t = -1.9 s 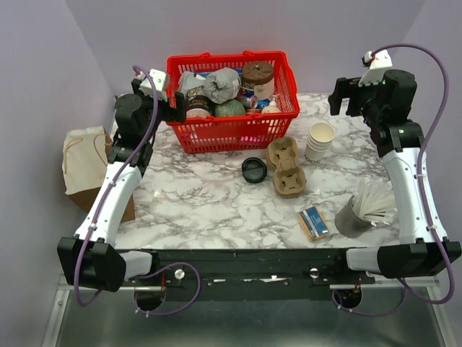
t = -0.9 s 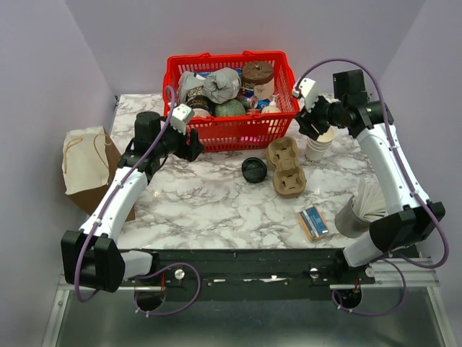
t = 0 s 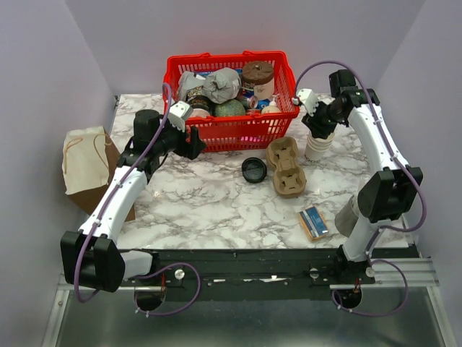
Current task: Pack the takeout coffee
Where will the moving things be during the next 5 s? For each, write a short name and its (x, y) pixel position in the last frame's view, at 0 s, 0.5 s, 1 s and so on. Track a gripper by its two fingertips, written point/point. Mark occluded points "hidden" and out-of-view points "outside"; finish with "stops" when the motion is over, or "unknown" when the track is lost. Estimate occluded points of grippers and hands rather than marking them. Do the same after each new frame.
white paper cup: (320, 139) (320, 139) (320, 139) (321, 139) (322, 130) (325, 116) (326, 119) (329, 123) (327, 126) stops
stack of white paper cups: (319, 144) (319, 144) (319, 145) (318, 145) (320, 135) (323, 119) (323, 124) (326, 128) (325, 131) (323, 133) (323, 136)
robot's left gripper: (190, 135)/(206, 144) (190, 135)/(206, 144) (190, 135)/(206, 144) (190, 135)/(206, 144) (190, 134)/(206, 142) (191, 134)/(207, 142) (192, 134)/(208, 142) (194, 133)/(210, 141) (195, 132)/(210, 140) (237, 126)/(252, 141) (292, 139)/(295, 164)
robot's right gripper: (313, 137)/(317, 128) (314, 141)/(317, 134) (316, 140)/(317, 137) (319, 133)/(319, 133) (324, 126)/(324, 126) (323, 110)/(323, 110) (327, 114)/(327, 114) (331, 124)/(331, 124) (330, 110)/(330, 110) (329, 114)/(329, 114) (329, 122)/(329, 122)

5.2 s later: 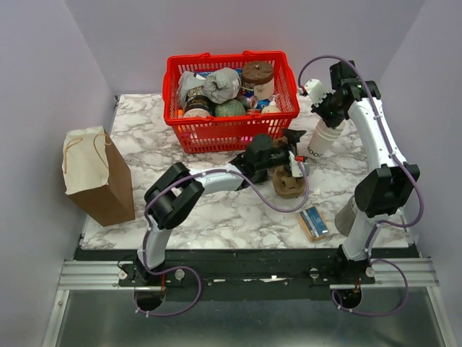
white paper cup: (328, 132) (329, 131) (330, 131) (329, 132) (331, 131) (334, 129) (333, 136) (334, 138) (337, 135) (338, 132) (335, 125)
stack of white paper cups: (323, 139) (325, 138) (326, 138) (325, 138) (327, 138) (329, 134) (327, 143) (325, 148) (323, 151) stops
robot's left gripper: (305, 132)/(307, 156) (327, 129)/(328, 152) (320, 124)/(326, 148) (294, 100)/(315, 107) (303, 127)/(320, 125) (304, 135)/(322, 130) (307, 137)/(326, 131) (307, 139)/(325, 131) (308, 137)/(326, 128) (307, 137)/(325, 129) (299, 134)/(318, 127)

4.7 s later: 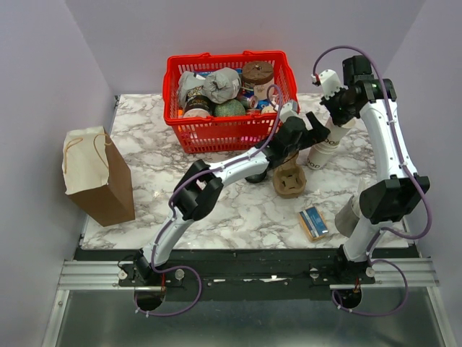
white paper cup: (338, 131) (334, 121) (315, 123) (267, 154) (218, 186) (209, 195) (211, 199) (213, 203) stops
robot's left gripper: (306, 136)/(325, 129) (296, 135)/(316, 130) (238, 92)/(260, 99) (156, 93)/(185, 104) (127, 111)/(159, 119) (124, 125)/(155, 133) (130, 131)/(160, 141) (177, 139)/(192, 160) (232, 159)/(228, 180) (249, 172)/(243, 181) (246, 175)/(242, 179)
robot's right gripper: (334, 122)/(334, 122) (333, 114)/(333, 114) (317, 117)/(317, 117) (247, 175)/(247, 175) (219, 202)/(219, 202) (217, 209)/(217, 209) (222, 215)/(217, 207) (246, 167)/(249, 148) (297, 121)/(313, 108) (309, 124)/(327, 111) (310, 127)/(328, 114)

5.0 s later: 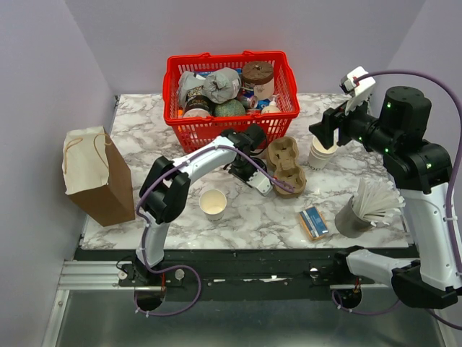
black cup lid: (254, 169) (254, 169) hidden hidden (251, 164) (242, 167) (235, 173) (229, 182) (220, 189) (214, 196) (213, 198)
robot's left gripper: (246, 175)/(242, 179) (246, 175)/(243, 177) (243, 175)/(242, 176) (245, 171)/(245, 171) (250, 165)/(250, 165) (246, 166)/(246, 166) (233, 190)/(233, 190) (227, 183)/(227, 183) (217, 190)/(217, 190) (213, 195)/(213, 195) (209, 198)/(209, 198)
robot's right gripper: (310, 126)/(329, 114) (312, 126)/(330, 114) (310, 126)/(328, 114) (309, 125)/(327, 113) (307, 120)/(325, 108) (299, 120)/(315, 108) (263, 166)/(272, 148) (245, 188)/(250, 172) (233, 193)/(238, 180) (227, 197)/(232, 186) (226, 198)/(232, 186)

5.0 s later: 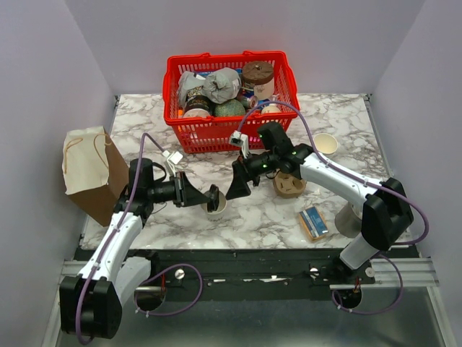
black cup lid: (213, 198) (244, 208) (261, 214) (261, 214) (261, 214) (261, 214) (261, 214) (261, 212) (262, 208) (255, 204) (236, 202)
robot's left gripper: (209, 198)/(209, 198) (204, 195)/(207, 195) (201, 179)/(206, 181) (200, 168)/(206, 171) (201, 167)/(206, 170) (201, 167)/(206, 170) (201, 166)/(206, 169) (201, 166)/(206, 168) (201, 165)/(206, 168) (194, 168)/(202, 170) (173, 172)/(185, 172)
robot's right gripper: (226, 198)/(232, 186) (225, 195)/(231, 183) (247, 220)/(245, 200) (264, 225)/(262, 201) (259, 221)/(258, 199) (261, 225)/(259, 203) (261, 224)/(260, 202) (261, 221)/(260, 200) (262, 218)/(260, 199) (251, 196)/(251, 175) (218, 202)/(214, 181)

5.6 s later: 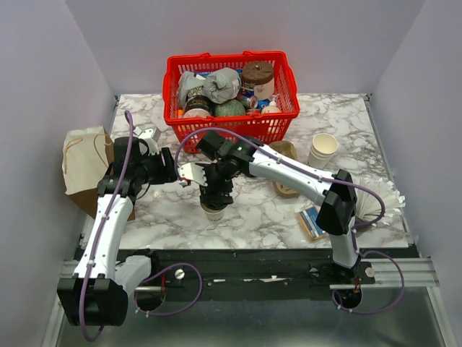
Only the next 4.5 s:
white paper cup: (213, 204) (213, 204) (213, 203) (213, 202) (212, 200) (212, 200) (212, 199) (213, 196) (214, 195) (217, 192)
black cup lid: (214, 199) (213, 201) (213, 201) (213, 200) (212, 198) (212, 197) (212, 196) (213, 193) (214, 191) (217, 189)
robot's left gripper: (170, 172)/(182, 171) (172, 181)/(184, 177) (174, 183)/(186, 179) (180, 195)/(190, 189) (188, 196)/(196, 190) (190, 193)/(198, 187) (193, 194)/(200, 189) stops
robot's right gripper: (217, 207)/(212, 186) (213, 211)/(208, 190) (214, 211)/(208, 190) (214, 210)/(208, 188) (213, 207)/(207, 186) (213, 206)/(208, 185) (213, 205)/(209, 184) (213, 202)/(209, 181) (214, 201)/(210, 180) (217, 198)/(214, 176)

